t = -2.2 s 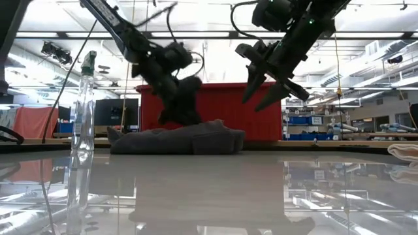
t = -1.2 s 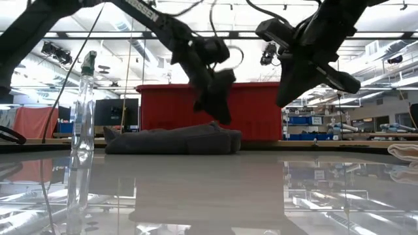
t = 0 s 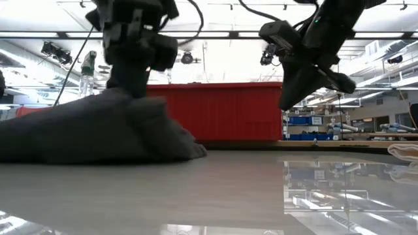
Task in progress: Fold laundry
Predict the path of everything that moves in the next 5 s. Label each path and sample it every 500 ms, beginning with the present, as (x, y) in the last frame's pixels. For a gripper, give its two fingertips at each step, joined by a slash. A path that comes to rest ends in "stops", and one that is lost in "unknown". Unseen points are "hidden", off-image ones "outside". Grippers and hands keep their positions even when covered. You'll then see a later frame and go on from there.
folded gray garment: (91, 133) (81, 135) (83, 134) (74, 134) (61, 135) (47, 136) (40, 138) stops
robot's left gripper: (144, 101)/(145, 100) (124, 137)/(125, 137) (143, 115)/(143, 115) (166, 90)/(167, 89) (152, 111)/(159, 97) (58, 164)/(57, 156) outside (90, 85)/(89, 71) (168, 57)/(174, 52) (176, 85)/(182, 82) (192, 94)/(197, 89)
robot's right gripper: (280, 109)/(282, 110) (270, 107)/(272, 108) (273, 109)/(275, 111) (281, 114)/(282, 115) (285, 116)/(286, 117) (289, 117)/(290, 118) (289, 117)/(291, 118) (272, 96)/(273, 98) (233, 62)/(233, 62) (238, 69)/(238, 69) (266, 96)/(266, 96)

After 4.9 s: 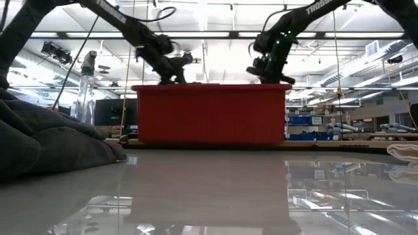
blue shorts: hidden hidden hidden hidden hidden (240, 69) (238, 75) (236, 81) (250, 104) (275, 138) (281, 146)
robot's left gripper: (187, 95)/(192, 90) (204, 88)/(209, 82) (213, 94)/(217, 89) (201, 98)/(207, 95) (198, 91)/(204, 88) (193, 48)/(198, 44) (198, 10)/(201, 1) (195, 34)/(201, 22) (189, 43)/(197, 32) (229, 113)/(240, 104) (248, 158)/(260, 151)
robot's right gripper: (262, 99)/(263, 99) (262, 79)/(264, 79) (241, 99)/(247, 102) (239, 105)/(245, 108) (244, 113)/(245, 113) (245, 13)/(245, 13) outside (263, 2)/(263, 2) (318, 85)/(319, 88) (349, 87)/(364, 101) (363, 82)/(382, 95)

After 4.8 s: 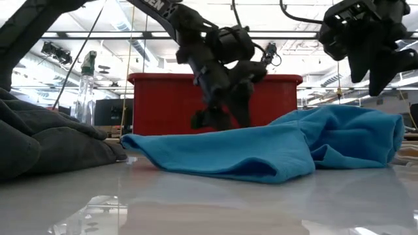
blue shorts: (280, 145) (284, 149) (255, 149) (254, 149) (253, 150) (251, 150) (238, 131) (240, 84) (263, 134) (255, 143) (247, 151)
robot's left gripper: (239, 143)/(251, 135) (236, 158)/(237, 157) (210, 139)/(220, 136) (214, 159)/(222, 157) (217, 159)/(220, 159) (217, 159)/(220, 158) (217, 105)/(218, 105) (204, 40)/(205, 40) (179, 124)/(179, 123) (175, 120)/(176, 118) (188, 114)/(194, 109)
robot's right gripper: (358, 83)/(376, 96) (358, 85)/(374, 97) (348, 87)/(364, 98) (333, 111)/(355, 119) (314, 146)/(334, 158) (301, 154)/(310, 160) (274, 88)/(275, 88) (281, 52)/(282, 52) (313, 112)/(314, 113) (320, 82)/(323, 98) (314, 138)/(320, 143)

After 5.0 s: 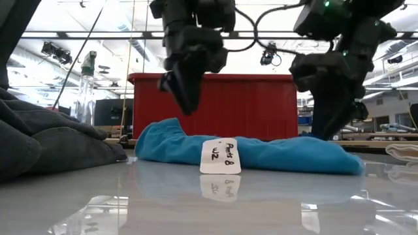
blue shorts: (247, 151) (280, 150) (288, 152) (290, 153) (302, 153) (312, 153) (312, 153) (293, 152) (298, 152) (300, 152) (295, 154)
robot's left gripper: (188, 114)/(194, 109) (203, 135)/(210, 130) (198, 132)/(204, 128) (247, 110)/(252, 103) (220, 137)/(224, 128) (211, 124)/(215, 117) (272, 138)/(280, 131) (230, 130)/(235, 122) (251, 98)/(257, 90) (253, 155)/(260, 150) (215, 99)/(218, 89)
robot's right gripper: (314, 138)/(320, 143) (346, 134)/(346, 135) (394, 96)/(400, 106) (294, 119)/(300, 127) (295, 159)/(298, 160) (296, 134)/(298, 135) (299, 139)/(300, 140) (310, 163)/(311, 163) (310, 157)/(310, 157) stops

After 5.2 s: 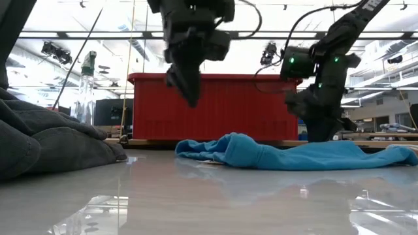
blue shorts: (294, 155) (294, 155) (294, 155) (292, 155) (293, 154) (256, 147) (247, 134) (259, 141) (263, 144) (262, 146) (257, 147)
robot's left gripper: (191, 106)/(194, 99) (180, 134)/(185, 128) (179, 144)/(187, 139) (178, 159)/(189, 153) (189, 159)/(191, 158) (183, 128)/(184, 128) (185, 110)/(185, 110) (183, 133)/(182, 133) (190, 106)/(188, 104) (205, 127)/(207, 124) (189, 135)/(191, 131)
robot's right gripper: (312, 152)/(314, 153) (313, 121)/(319, 125) (284, 140)/(293, 146) (275, 149)/(283, 153) (272, 153)/(274, 154) (266, 109)/(266, 109) (290, 107)/(290, 107) (327, 131)/(326, 131) (318, 100)/(317, 106) (323, 147)/(323, 150) (329, 121)/(330, 126)

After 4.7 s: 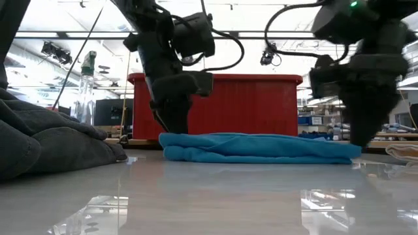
blue shorts: (259, 148) (255, 146) (254, 146) (247, 146) (244, 149) (238, 148) (238, 148) (243, 147) (247, 146) stops
robot's left gripper: (182, 152)/(184, 151) (204, 120)/(208, 115) (183, 150)/(188, 149) (194, 110)/(199, 105) (176, 146)/(176, 143) (183, 117)/(185, 112) (222, 115)/(228, 109) (234, 129)/(240, 114) (228, 105)/(236, 93) (207, 148)/(215, 141) (211, 146)/(220, 139)
robot's right gripper: (356, 154)/(355, 157) (293, 121)/(297, 125) (315, 155)/(318, 156) (281, 114)/(284, 118) (305, 155)/(308, 158) (285, 106)/(288, 111) (281, 137)/(283, 141) (285, 153)/(287, 154) (289, 119)/(290, 122) (302, 117)/(303, 122) (295, 147)/(298, 150)

